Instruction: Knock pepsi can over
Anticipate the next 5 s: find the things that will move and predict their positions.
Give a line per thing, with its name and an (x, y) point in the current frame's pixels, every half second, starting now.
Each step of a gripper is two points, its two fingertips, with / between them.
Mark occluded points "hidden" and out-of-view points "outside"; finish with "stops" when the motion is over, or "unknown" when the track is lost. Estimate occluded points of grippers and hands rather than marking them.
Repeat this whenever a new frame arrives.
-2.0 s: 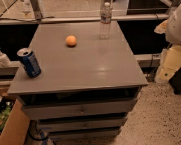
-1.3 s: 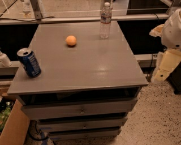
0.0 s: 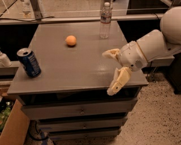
blue Pepsi can: (29, 63) (29, 63) (29, 63) (29, 63) (29, 63) (29, 63) (29, 63) (30, 63) (30, 62) (25, 59) (19, 53)
white robot gripper with yellow fingers: (110, 93)/(103, 55) (101, 93)/(97, 55) (92, 94)/(92, 56) (80, 93)/(83, 56) (61, 91)/(68, 54) (42, 91)/(52, 55) (22, 89)/(36, 55) (22, 88)/(36, 54) (23, 84)/(36, 53) (15, 72)/(27, 51) (10, 62)/(20, 47)

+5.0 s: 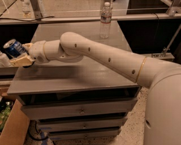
blue Pepsi can: (19, 53) (22, 47) (31, 40) (51, 42) (66, 46) (77, 51) (89, 56) (91, 59) (91, 60) (92, 61) (92, 61)
white robot gripper with yellow fingers: (10, 62)/(20, 47) (14, 55)/(24, 40) (24, 49)/(31, 33) (47, 52)/(51, 36) (63, 56)/(66, 41) (75, 61)/(78, 46) (88, 66)/(90, 50) (90, 69)/(91, 53) (90, 70)/(91, 54) (90, 71)/(92, 51) (90, 73)/(93, 49)

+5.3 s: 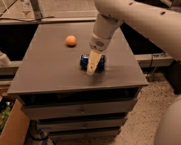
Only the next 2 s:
white robot gripper with yellow fingers: (90, 74)/(93, 47) (93, 69)/(101, 39) (100, 66)/(110, 33) (105, 64)/(114, 33) (110, 63)/(119, 33)

